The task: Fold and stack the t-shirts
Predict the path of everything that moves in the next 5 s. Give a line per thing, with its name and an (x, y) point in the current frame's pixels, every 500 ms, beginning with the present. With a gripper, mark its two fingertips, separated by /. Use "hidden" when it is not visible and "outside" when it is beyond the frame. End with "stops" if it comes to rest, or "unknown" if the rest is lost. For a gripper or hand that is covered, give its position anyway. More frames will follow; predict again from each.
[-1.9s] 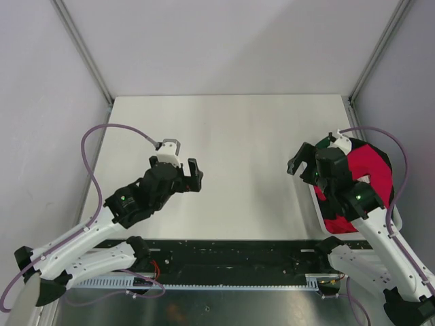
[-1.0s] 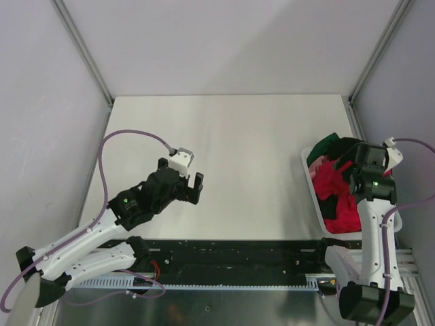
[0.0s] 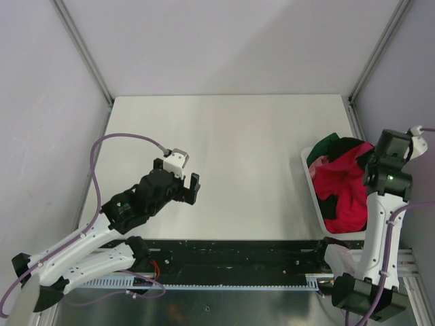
red t-shirt: (351, 185) (325, 157) (275, 142) (273, 157) (273, 159) (273, 159) (265, 155) (252, 157) (249, 158) (249, 158) (247, 155)
robot's left gripper: (175, 175)/(198, 184) (173, 174)/(196, 182) (171, 173)/(194, 181) (171, 174)/(194, 181) (172, 174)/(195, 182) (174, 175)/(196, 183) (173, 175)/(196, 183) (175, 177)/(198, 184) (222, 189)/(242, 197) (272, 200)/(289, 203) (275, 193)/(293, 194)
robot's right gripper: (365, 159)/(365, 159) (324, 86)/(324, 86) (243, 59)/(243, 59) (247, 110)/(265, 114) (292, 158)/(313, 166) (312, 179)/(328, 189) (284, 165)/(284, 165) (223, 150)/(239, 151) (297, 139)/(314, 148) (314, 151)/(330, 161) (313, 154)/(329, 163)

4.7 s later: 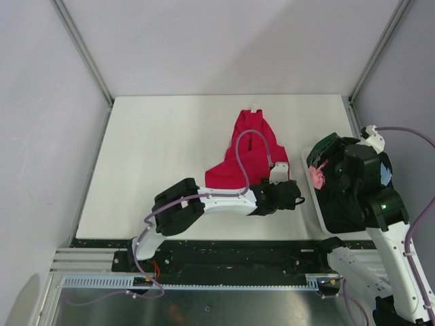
red t-shirt: (249, 158) (245, 154) (240, 150) (223, 153) (206, 156) (203, 156) (190, 154) (188, 157) (185, 156) (191, 156) (211, 161)
robot's left gripper: (274, 198)/(292, 200) (272, 189)/(286, 190) (240, 176)/(240, 176) (173, 157)/(173, 157) (167, 155)/(167, 155) (159, 154)/(159, 154) (143, 129)/(143, 129) (138, 128)/(138, 128) (134, 128)/(134, 128) (127, 122)/(127, 122) (130, 119)/(130, 119)
robot's right gripper: (315, 153)/(331, 163) (312, 155)/(328, 164) (304, 161)/(320, 170) (264, 167)/(279, 172) (242, 166)/(257, 172) (247, 153)/(247, 153) (276, 119)/(278, 119) (243, 156)/(259, 157) (238, 163)/(250, 163) (259, 141)/(259, 141) (275, 113)/(275, 113)

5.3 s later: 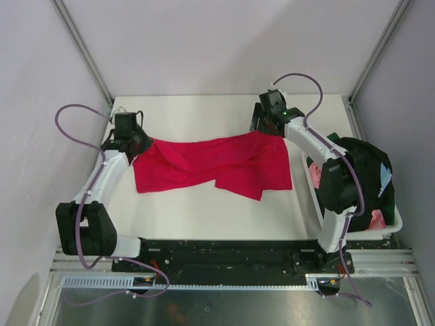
red t-shirt: (216, 162) (216, 162) (216, 162) (216, 162) (219, 163) (225, 163) (229, 163) stops
robot's left gripper: (149, 143)/(149, 143) (152, 148)/(152, 148) (153, 151)/(153, 151) (153, 152)/(153, 152) (154, 157)/(154, 157) (152, 170)/(152, 170) (149, 176)/(150, 176) (149, 192)/(156, 187) (159, 205)/(165, 200) (164, 206)/(169, 202) (166, 187)/(166, 187)
robot's right gripper: (255, 129)/(271, 132) (265, 163)/(275, 166) (255, 186)/(264, 188) (251, 192)/(262, 194) (261, 191)/(261, 191) (302, 150)/(302, 150) (315, 143)/(315, 143) (306, 137)/(306, 137) (299, 139)/(299, 139) (297, 138)/(297, 138) (298, 135)/(298, 135)

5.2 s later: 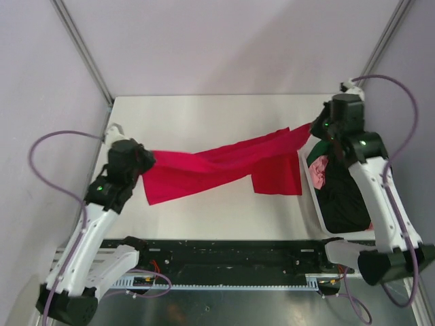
red t-shirt: (227, 165) (230, 152) (219, 107) (215, 91) (217, 127) (219, 146) stops
robot's left gripper: (151, 153)/(151, 153) (130, 122)/(130, 122) (136, 62)/(136, 62) (104, 47)/(104, 47) (138, 167)/(138, 167) (133, 170)/(133, 170) (129, 184)/(135, 175) (128, 195)/(133, 188) stops
robot's right gripper: (313, 125)/(313, 125) (338, 98)/(338, 98) (297, 58)/(297, 58) (333, 48)/(333, 48) (282, 172)/(282, 172) (277, 198)/(277, 198) (283, 205)/(283, 205) (281, 195)/(281, 195) stops

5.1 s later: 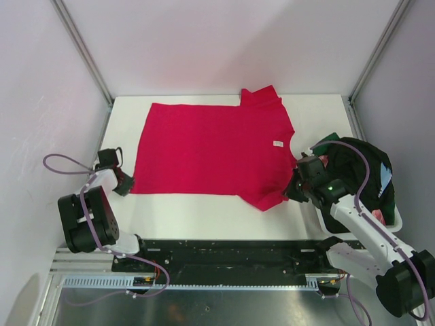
red t-shirt: (218, 149) (218, 150) (217, 158) (217, 162) (217, 157) (217, 154) (217, 152) stops
robot's left gripper: (128, 191)/(130, 189) (128, 189)/(128, 189) (122, 186)/(122, 186) (124, 188)/(124, 188) (140, 168)/(140, 168) (137, 161)/(137, 161) (135, 161)/(135, 161) (136, 156)/(136, 156) stops
robot's right gripper: (284, 194)/(284, 194) (281, 203)/(281, 203) (272, 235)/(272, 235) (280, 215)/(280, 215) (280, 183)/(280, 183) (284, 169)/(284, 169) (286, 169)/(286, 169) (286, 163)/(286, 163) (289, 162)/(289, 162) (290, 160)/(290, 160) (290, 158)/(290, 158)

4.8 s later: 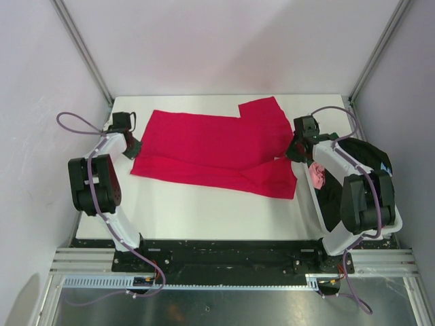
robot's left gripper: (137, 154)/(137, 154) (137, 152)/(137, 152) (128, 157)/(138, 145) (134, 162)/(136, 159) (135, 171)/(135, 170) (130, 176)/(130, 175) (130, 176)/(130, 176) (130, 176)/(130, 176) (129, 177)/(130, 175) (125, 171)/(128, 167) (128, 176)/(131, 172)
robot's right gripper: (289, 158)/(289, 158) (291, 158)/(291, 158) (283, 150)/(294, 156) (268, 160)/(280, 164) (265, 175)/(277, 178) (254, 180)/(264, 183) (256, 180)/(256, 180) (249, 158)/(249, 158) (242, 150)/(256, 149) (279, 172)/(283, 173) (286, 191)/(292, 193)

